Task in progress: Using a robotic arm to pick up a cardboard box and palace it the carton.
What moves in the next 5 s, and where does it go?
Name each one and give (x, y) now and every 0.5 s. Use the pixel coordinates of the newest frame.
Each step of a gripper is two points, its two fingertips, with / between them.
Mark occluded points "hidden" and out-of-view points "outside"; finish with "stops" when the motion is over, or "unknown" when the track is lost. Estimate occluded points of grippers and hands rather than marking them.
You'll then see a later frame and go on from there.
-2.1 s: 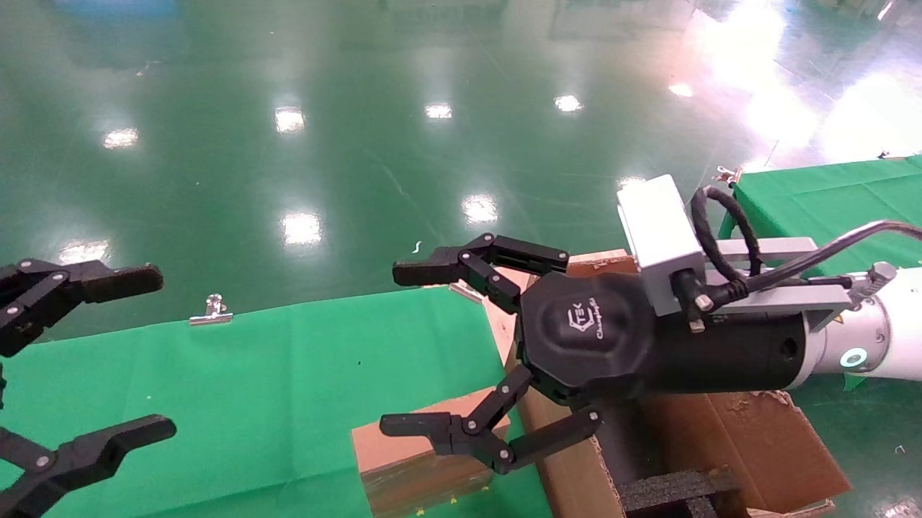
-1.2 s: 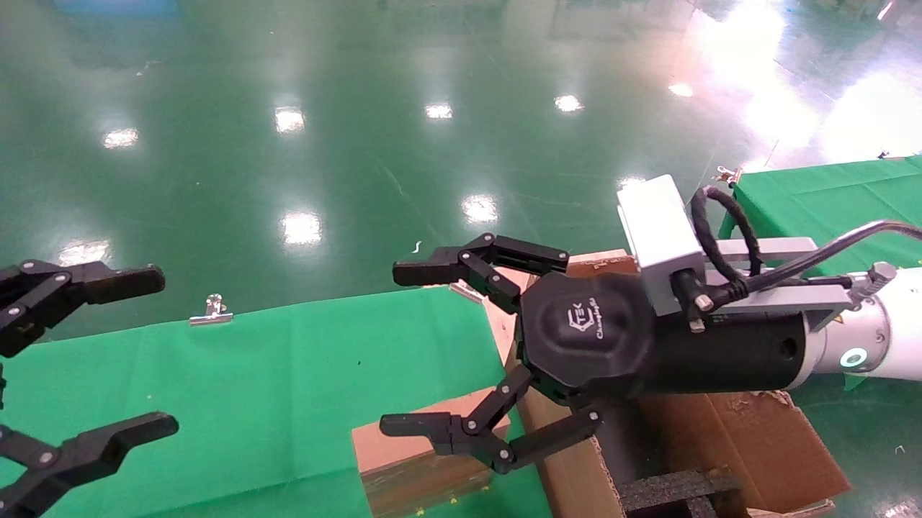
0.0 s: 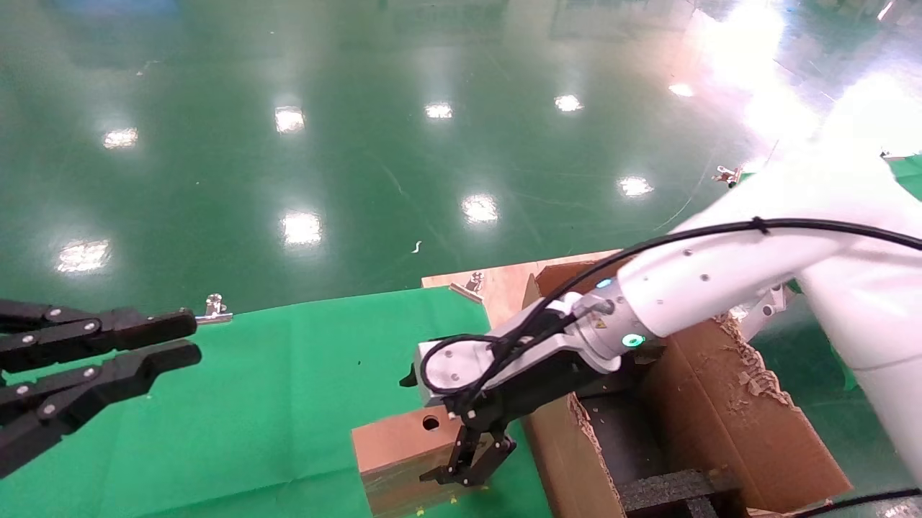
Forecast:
small cardboard box: (428, 453) (428, 453) (428, 453) (428, 456) (426, 441) (447, 383) (512, 308) (594, 262) (711, 326) (708, 357) (713, 361)
robot's left gripper: (86, 374)/(82, 340) (86, 361)/(85, 352) (86, 363)/(84, 349) (83, 386)/(77, 330) (65, 423)/(55, 308) (52, 441)/(42, 301) stops
robot's right gripper: (431, 470)/(413, 396) (457, 469)/(428, 405) (459, 468)/(430, 407) (453, 463)/(430, 416) (443, 447)/(432, 425) (424, 341)/(419, 326) (457, 243)/(453, 226) (610, 237)/(608, 222) (718, 313)/(718, 299) (721, 337)/(721, 325) (731, 340)/(736, 332)

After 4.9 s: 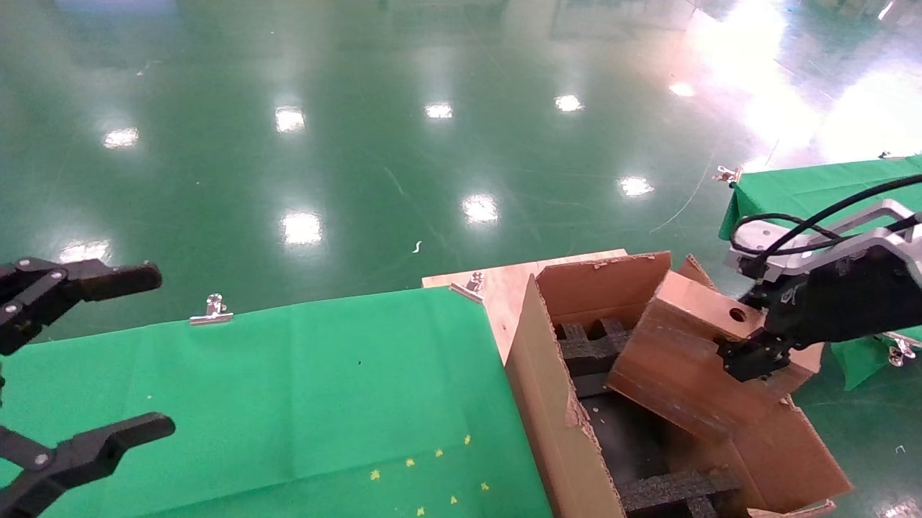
small cardboard box: (712, 360) (719, 364) (727, 368) (730, 373) (716, 383) (702, 393) (693, 403) (689, 419) (686, 422) (686, 415) (673, 419)
robot's right gripper: (726, 339)/(730, 330) (745, 344)/(753, 340) (746, 342)/(755, 339) (737, 346)/(746, 343) (717, 364)/(725, 362) (705, 377)/(713, 376) (696, 394)/(703, 392) (688, 422)/(695, 419) (680, 425)/(688, 422) (677, 408)/(695, 401) (667, 374)/(703, 360)

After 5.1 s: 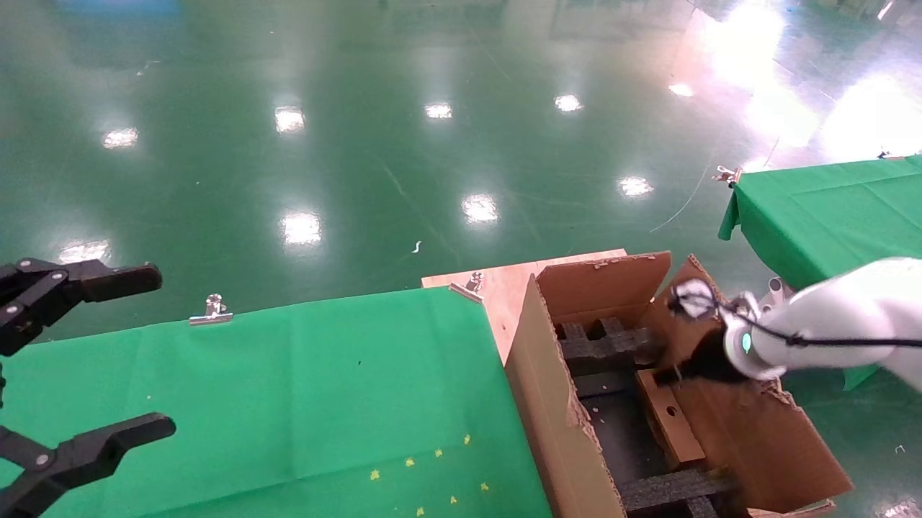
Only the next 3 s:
robot's right gripper: (660, 357)/(697, 341) (595, 270)/(634, 236) (550, 256)/(580, 204) (520, 275)/(547, 220) (463, 315)/(483, 249) (415, 358)/(429, 275) (387, 399)/(395, 291)

